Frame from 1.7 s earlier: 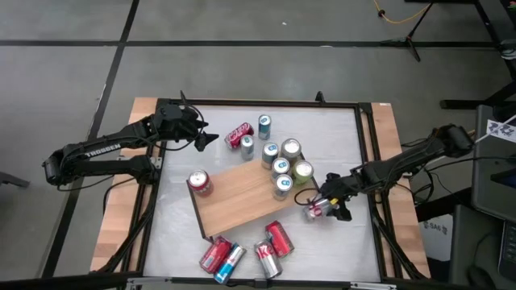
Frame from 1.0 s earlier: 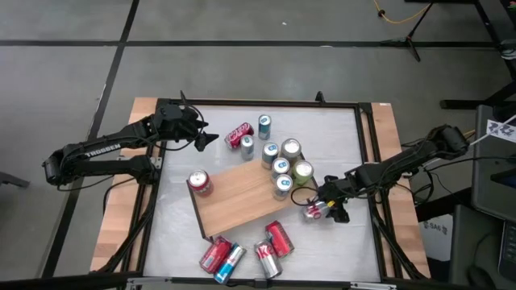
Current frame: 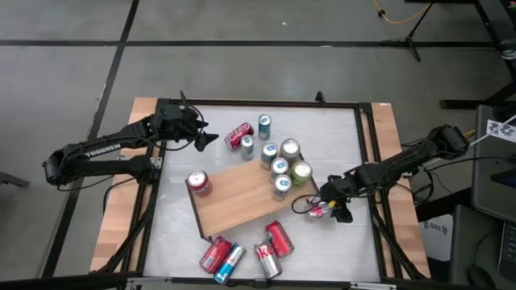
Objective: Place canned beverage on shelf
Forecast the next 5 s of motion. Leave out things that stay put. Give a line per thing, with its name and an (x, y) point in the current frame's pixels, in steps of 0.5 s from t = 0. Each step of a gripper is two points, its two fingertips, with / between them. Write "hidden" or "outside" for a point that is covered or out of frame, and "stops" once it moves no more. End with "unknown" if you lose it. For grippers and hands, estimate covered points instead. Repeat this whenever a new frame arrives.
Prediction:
silver Diet Coke can: (322, 210) (323, 210) (323, 210) (322, 211) (322, 211) (322, 212) (322, 211) (327, 211) (334, 210) (334, 205) (326, 192)
robot's left gripper: (209, 124)/(219, 135) (209, 124)/(219, 135) (209, 124)/(219, 135) (209, 124)/(219, 135) (209, 125)/(219, 136) (209, 124)/(219, 135) (209, 124)/(219, 135) (209, 125)/(219, 135) (209, 124)/(219, 135) (209, 124)/(219, 135) (217, 113)/(224, 122)
robot's right gripper: (331, 216)/(328, 200) (334, 216)/(331, 199) (334, 218)/(331, 199) (329, 220)/(325, 201) (326, 219)/(323, 200) (328, 220)/(323, 201) (328, 218)/(324, 204) (332, 219)/(328, 204) (342, 216)/(337, 201) (342, 214)/(337, 198) (331, 205)/(326, 188)

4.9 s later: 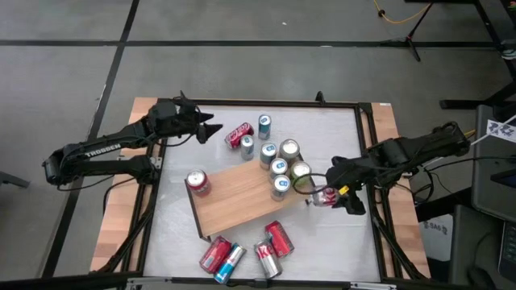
silver Diet Coke can: (327, 197) (322, 172) (318, 147) (313, 134) (308, 140) (303, 145) (296, 150) (294, 153) (294, 153) (295, 153) (294, 149)
robot's left gripper: (215, 116)/(223, 125) (219, 101)/(217, 114) (253, 98)/(254, 118) (293, 104)/(295, 128) (299, 119)/(300, 145) (298, 125)/(299, 151) (299, 133)/(299, 160) (297, 135)/(299, 161) (297, 139)/(299, 158) stops
robot's right gripper: (332, 207)/(328, 189) (319, 187)/(318, 168) (308, 155)/(316, 136) (304, 145)/(314, 127) (302, 151)/(311, 132) (298, 153)/(307, 134) (291, 160)/(298, 141) (289, 161)/(297, 142) (289, 162)/(296, 143) (289, 164)/(296, 143) (292, 164)/(300, 139)

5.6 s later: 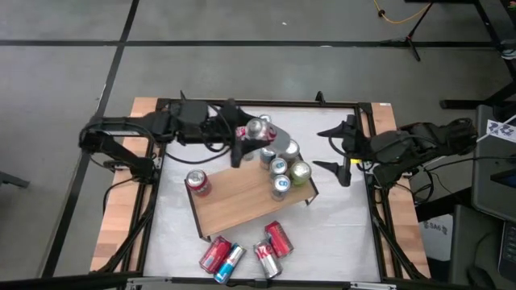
silver Diet Coke can: (268, 135) (237, 143) (242, 160) (246, 162) (249, 163) stops
robot's left gripper: (264, 121)/(268, 139) (235, 131)/(239, 145) (242, 149)/(247, 165) (248, 152)/(254, 168) (247, 152)/(254, 167) (249, 154)/(255, 169) (249, 153)/(256, 170) (249, 152)/(256, 170) (250, 152)/(257, 170) (251, 151)/(259, 169) (257, 140)/(264, 159)

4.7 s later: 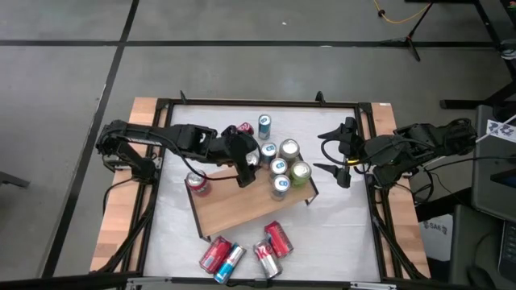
robot's left gripper: (254, 148)/(261, 166) (251, 125)/(258, 145) (228, 109)/(235, 125) (222, 111)/(228, 123) (227, 106)/(234, 117) (229, 108)/(237, 119) stops
robot's right gripper: (313, 164)/(318, 139) (313, 164)/(318, 139) (312, 165)/(316, 139) (311, 163)/(316, 138) (312, 118)/(320, 96) (302, 97)/(305, 77) (284, 113)/(280, 96) (273, 129)/(268, 113) (265, 132)/(260, 114) (262, 126)/(259, 109) (263, 131)/(262, 114)

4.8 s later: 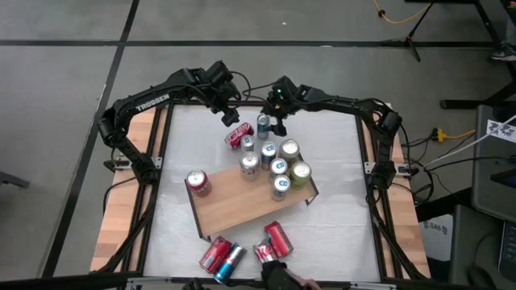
slim teal-blue can: (263, 126) (262, 125) (262, 124) (259, 108) (256, 92) (248, 107) (243, 129) (257, 169) (280, 196) (295, 208) (292, 205)
robot's left gripper: (230, 111)/(239, 121) (232, 114)/(240, 125) (234, 117)/(242, 129) (232, 113)/(239, 127) (228, 99)/(234, 115) (214, 104)/(221, 120) (211, 101)/(219, 117) (211, 101)/(219, 117) (213, 103)/(220, 119) (217, 110)/(222, 127) (219, 115)/(224, 133)
robot's right gripper: (263, 130)/(261, 113) (263, 129)/(262, 115) (263, 125)/(263, 117) (259, 108)/(259, 99) (254, 91)/(256, 82) (249, 108)/(252, 96) (245, 133)/(247, 120) (258, 175)/(257, 161) (281, 203)/(281, 189) (299, 211)/(301, 197) (290, 210)/(293, 196)

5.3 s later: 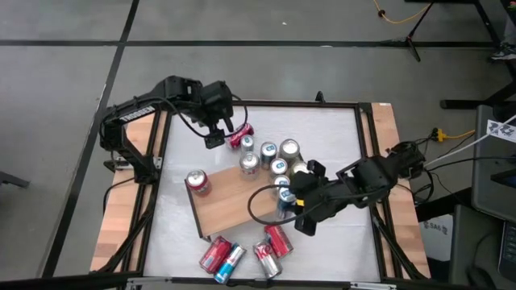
slim teal-blue can: (285, 204) (269, 202) (255, 192) (241, 182) (229, 180) (227, 182) stops
robot's left gripper: (220, 118)/(224, 136) (221, 121)/(225, 140) (214, 123)/(218, 142) (200, 114)/(206, 133) (195, 110)/(200, 130) (195, 111)/(200, 130) (195, 111)/(200, 130) (199, 122)/(201, 141) (210, 144)/(205, 165) (225, 164)/(220, 187) (230, 170)/(227, 192)
robot's right gripper: (285, 207)/(289, 193) (269, 208)/(272, 194) (254, 205)/(257, 191) (239, 197)/(243, 184) (229, 185)/(233, 173) (226, 188)/(230, 175) (224, 191)/(230, 174) (224, 191)/(230, 174) (239, 180)/(244, 162) (257, 167)/(263, 149) (260, 168)/(266, 149)

